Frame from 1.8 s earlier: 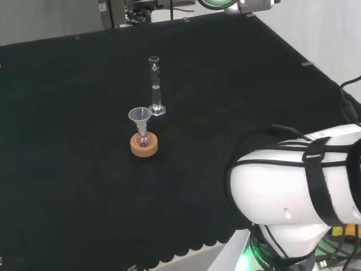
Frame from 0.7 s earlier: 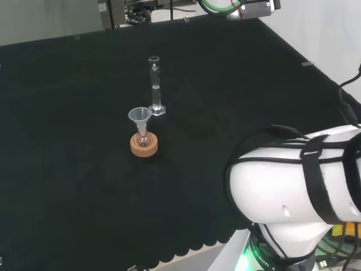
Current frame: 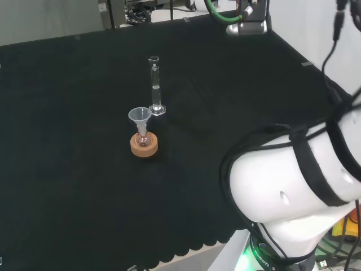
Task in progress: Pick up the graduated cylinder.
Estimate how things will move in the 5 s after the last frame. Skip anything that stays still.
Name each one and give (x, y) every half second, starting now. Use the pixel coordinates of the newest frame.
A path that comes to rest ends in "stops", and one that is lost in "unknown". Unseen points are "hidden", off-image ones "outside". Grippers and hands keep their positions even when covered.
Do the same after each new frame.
robot's hand: outside (190, 21) (192, 33) (196, 9) (180, 44) (172, 67) (171, 76) (163, 81) (160, 84) (156, 85) (151, 85)

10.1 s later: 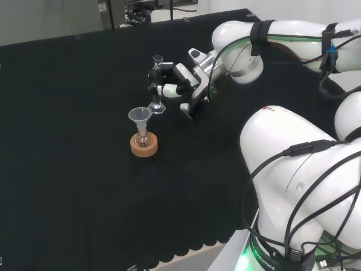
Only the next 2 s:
glass graduated cylinder: (157, 86) (160, 83) (163, 79) (164, 75) (166, 72)
robot's hand: (151, 88) (154, 88) (157, 84) (160, 79) (158, 77)

